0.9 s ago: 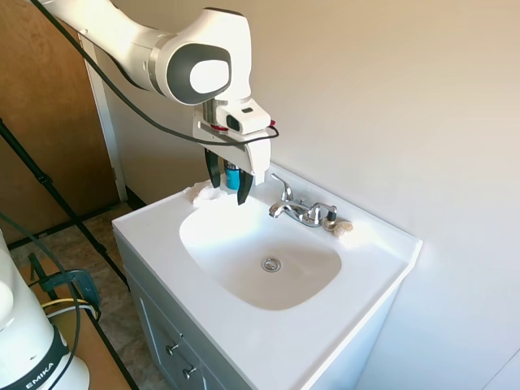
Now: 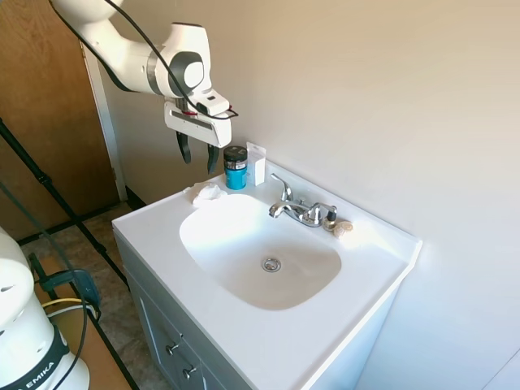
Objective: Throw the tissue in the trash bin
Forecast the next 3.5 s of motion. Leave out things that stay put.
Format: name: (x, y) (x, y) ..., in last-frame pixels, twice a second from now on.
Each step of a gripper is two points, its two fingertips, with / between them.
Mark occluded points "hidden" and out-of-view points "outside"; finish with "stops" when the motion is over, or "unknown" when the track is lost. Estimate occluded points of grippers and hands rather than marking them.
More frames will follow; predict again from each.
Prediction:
crumpled white tissue: (206, 193) (206, 193) (206, 193) (206, 193) (208, 193) (193, 170) (173, 166) (165, 172)
gripper: (211, 171)/(190, 161) (219, 191)/(200, 182) (217, 201)/(198, 191) (212, 202)/(200, 195) (209, 200)/(205, 198) (196, 176)/(196, 176) (169, 170)/(169, 170) (168, 175)/(168, 175)

